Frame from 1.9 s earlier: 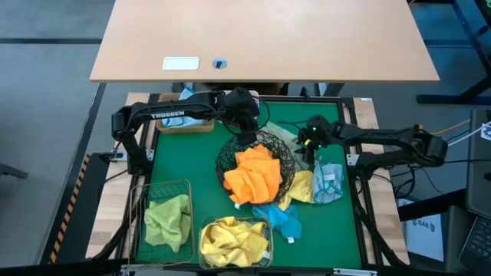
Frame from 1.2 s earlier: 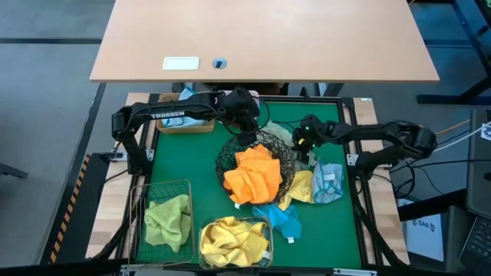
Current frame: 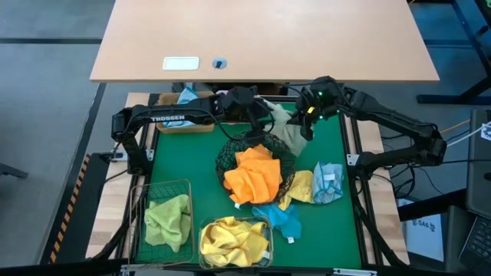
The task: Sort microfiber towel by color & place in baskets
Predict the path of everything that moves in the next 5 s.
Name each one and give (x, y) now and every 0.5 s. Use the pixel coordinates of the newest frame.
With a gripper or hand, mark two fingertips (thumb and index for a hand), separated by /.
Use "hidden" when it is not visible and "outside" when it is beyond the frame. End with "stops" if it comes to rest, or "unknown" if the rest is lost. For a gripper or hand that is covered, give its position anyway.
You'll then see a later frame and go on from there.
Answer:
pale green towel: (283, 126) (284, 127) (284, 128) (283, 129) (264, 129) (214, 148) (172, 191) (160, 216) (160, 225) (160, 229) (160, 229)
robot's left gripper: (274, 112)/(274, 121) (275, 113)/(276, 125) (278, 115)/(278, 125) (278, 119)/(278, 120) (264, 114)/(264, 116) (214, 120)/(215, 122) (169, 168)/(169, 169) (155, 203)/(156, 204) (162, 209)/(163, 211) (164, 205)/(168, 211) (170, 208)/(175, 215)
robot's right gripper: (286, 122)/(286, 121) (280, 122)/(280, 122) (278, 120)/(278, 119) (278, 121)/(278, 119) (279, 118)/(278, 107) (283, 117)/(282, 104) (284, 120)/(283, 108) (287, 147)/(282, 136) (292, 198)/(287, 184) (296, 204)/(295, 191) (299, 196)/(301, 185)

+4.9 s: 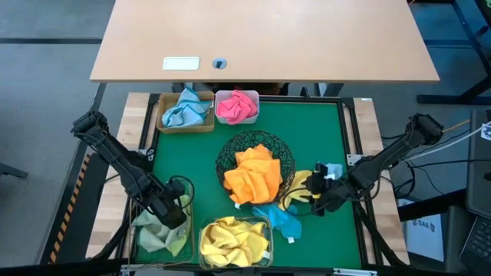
yellow towel: (299, 189) (299, 189) (298, 189) (290, 194) (283, 200) (276, 206) (266, 238) (252, 239) stops
pale blue towel: (328, 182) (328, 182) (328, 182) (322, 187) (317, 191) (311, 195) stops
robot's left gripper: (170, 207)/(175, 214) (171, 208)/(176, 215) (171, 208)/(176, 215) (175, 209)/(179, 216) (170, 211)/(175, 217) (176, 207)/(180, 214) (178, 205)/(183, 211) stops
robot's right gripper: (300, 196)/(301, 185) (297, 197)/(299, 186) (295, 198)/(296, 192) (292, 204)/(292, 204) (295, 203)/(295, 202) (287, 204)/(286, 204) (274, 230)/(274, 230) (256, 237)/(256, 237) (253, 240)/(252, 239) (258, 244)/(252, 233) (283, 238)/(277, 224)

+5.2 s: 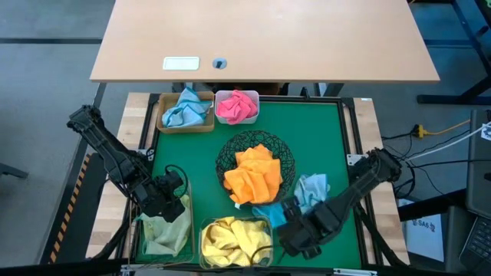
bright blue towel: (280, 220) (280, 220) (280, 220) (280, 220) (279, 220) (284, 221) (258, 202) (253, 191) (255, 183) (259, 182) (262, 181)
robot's left gripper: (180, 203)/(184, 209) (182, 201)/(186, 207) (182, 201)/(186, 207) (182, 200)/(186, 207) (186, 196)/(190, 203) (189, 190)/(193, 197) (200, 175)/(204, 184) (222, 179)/(223, 190) (241, 175)/(242, 187) (258, 174)/(259, 184) (259, 176)/(259, 177)
robot's right gripper: (292, 236)/(287, 221) (294, 229)/(290, 216) (288, 222)/(286, 209) (286, 223)/(284, 212) (286, 222)/(286, 220) (292, 221)/(292, 220) (270, 202)/(270, 202) (261, 179)/(261, 179) (256, 178)/(256, 178) stops

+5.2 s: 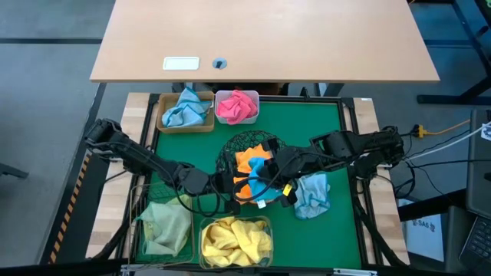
bright blue towel: (264, 180) (264, 166) (257, 145) (226, 107) (203, 100) (196, 106) (196, 109) stops
hand on the right: outside outside outside outside outside outside outside (49, 11)/(56, 15) (57, 30)/(64, 34) (59, 39)/(66, 42) (48, 60)/(56, 63)
robot's left gripper: (259, 177)/(259, 177) (260, 171)/(260, 171) (255, 136)/(255, 136) (217, 93)/(217, 93) (196, 82)/(196, 82) (182, 106)/(182, 106) (180, 107)/(182, 108) (184, 107)/(190, 110) (189, 97)/(195, 100) (188, 106)/(193, 109) (209, 120)/(213, 124)
robot's right gripper: (255, 178)/(255, 176) (262, 169)/(260, 155) (286, 173)/(284, 159) (291, 176)/(288, 161) (294, 175)/(292, 162) (297, 182)/(297, 170) (297, 186)/(297, 174) (308, 196)/(309, 185) (308, 198)/(310, 188) (310, 197)/(312, 189) (307, 200)/(307, 198)

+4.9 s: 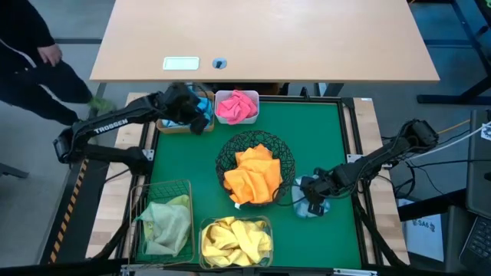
pale blue towel: (310, 196) (299, 205) (287, 198) (278, 195) (273, 196) (271, 193) (274, 185) (274, 154) (250, 105) (216, 91) (196, 101)
hand on the right: (45, 62)/(54, 66) (58, 51)/(66, 54) (60, 38)/(67, 41) (61, 29)/(67, 31) (62, 28)/(69, 31) (63, 30)/(70, 32) (61, 27)/(67, 30) (61, 26)/(67, 29) (61, 29)/(67, 32) (59, 28)/(66, 30) (49, 21)/(56, 23)
robot's left gripper: (205, 117)/(209, 121) (227, 132)/(228, 138) (243, 149)/(243, 157) (266, 166)/(265, 176) (276, 174)/(274, 184) (277, 181)/(274, 191) (277, 181)/(277, 182) (278, 153)/(278, 154) (249, 92)/(249, 92) (211, 71)/(211, 71) (195, 86)/(195, 86)
robot's right gripper: (308, 197)/(308, 196) (303, 201)/(303, 200) (295, 192)/(295, 192) (292, 188)/(292, 187) (287, 189)/(286, 188) (282, 185)/(282, 184) (281, 184)/(281, 182) (300, 175)/(298, 161) (317, 159)/(316, 146) (308, 161)/(308, 150) (304, 160)/(304, 151)

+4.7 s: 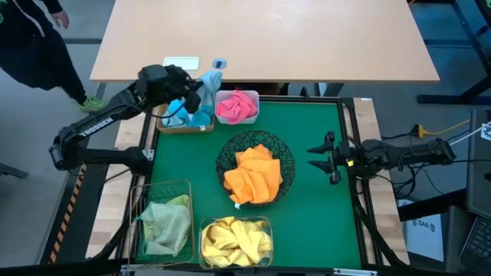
pale blue towel: (204, 94) (190, 106) (186, 109) stops
hand on the right: (58, 25)/(65, 28) (43, 18)/(49, 21) outside outside outside outside outside (59, 30)/(64, 33) (69, 50)/(75, 53) (70, 80)/(76, 83) (52, 132)/(60, 134)
robot's left gripper: (203, 80)/(204, 80) (192, 94)/(192, 94) (183, 102)/(183, 102) (180, 101)/(184, 103) (184, 97)/(188, 99) (179, 109)/(180, 110) (186, 127)/(186, 127) (195, 142)/(195, 142) (195, 143)/(195, 143) (193, 146)/(193, 146) (189, 149)/(189, 149)

